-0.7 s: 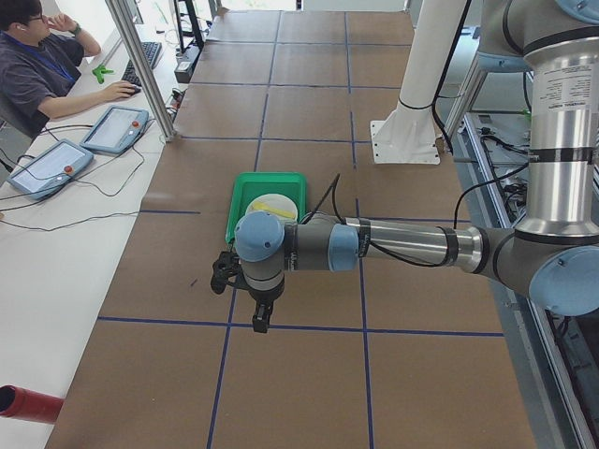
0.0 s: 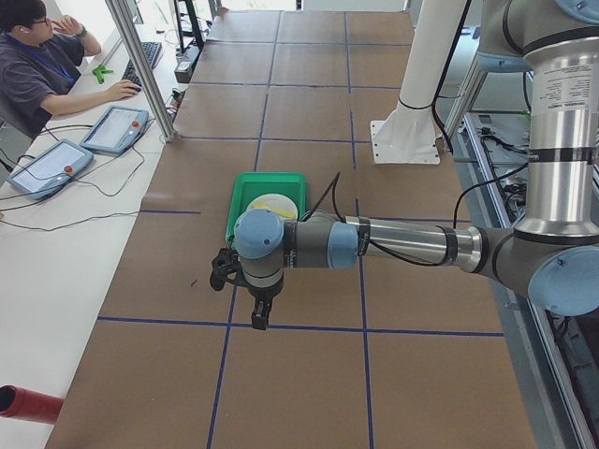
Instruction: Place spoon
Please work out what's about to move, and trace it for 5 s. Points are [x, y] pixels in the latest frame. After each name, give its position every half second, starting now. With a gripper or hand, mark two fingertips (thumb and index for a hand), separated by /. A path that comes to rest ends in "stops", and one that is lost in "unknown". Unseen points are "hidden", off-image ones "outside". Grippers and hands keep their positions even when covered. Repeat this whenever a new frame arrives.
yellow plastic spoon: [273, 210] hidden hidden hidden hidden [273, 210] [273, 210] [274, 210] [274, 210] [273, 205] [271, 192]
hand on the left: [56, 29]/[50, 22] [55, 28]/[49, 20] [55, 27]/[48, 18] [54, 26]/[48, 17] [54, 26]/[48, 17] [54, 26]/[48, 17] [54, 26]/[48, 17] [58, 27]/[52, 18] [64, 28]/[58, 21] [70, 31]/[63, 23] [72, 37]/[67, 30]
hand on the right: [127, 83]/[140, 87] [127, 83]/[140, 87] [126, 83]/[140, 87] [126, 83]/[140, 87] [126, 83]/[140, 87] [126, 83]/[140, 87] [126, 83]/[140, 87] [115, 78]/[126, 80] [99, 71]/[107, 71] stops
robot's left gripper: [262, 319]/[271, 284] [244, 290]/[259, 260] [244, 246]/[258, 221] [252, 226]/[263, 206] [259, 221]/[269, 203] [264, 220]/[274, 203] [269, 218]/[276, 206] [271, 217]/[279, 206] [275, 213]/[277, 210] [275, 212]/[277, 209] [273, 193]/[274, 190]

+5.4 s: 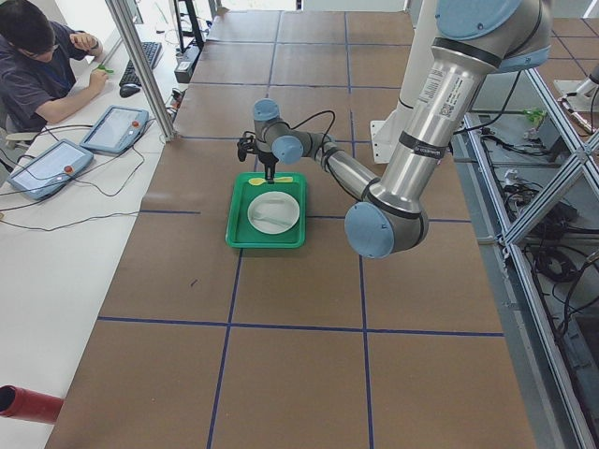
hand on the left: [75, 43]/[70, 37] outside outside outside outside outside outside outside outside [91, 67]/[99, 70] [91, 67]/[99, 71]
robot's left gripper: [272, 182]/[272, 179] [273, 185]/[273, 182] [272, 186]/[272, 183] [272, 186]/[272, 182] [271, 181]/[271, 176] [267, 178]/[267, 164] [254, 209]/[257, 188] [236, 265]/[246, 241] [260, 318]/[271, 286] [269, 330]/[281, 298] [266, 329]/[278, 296]

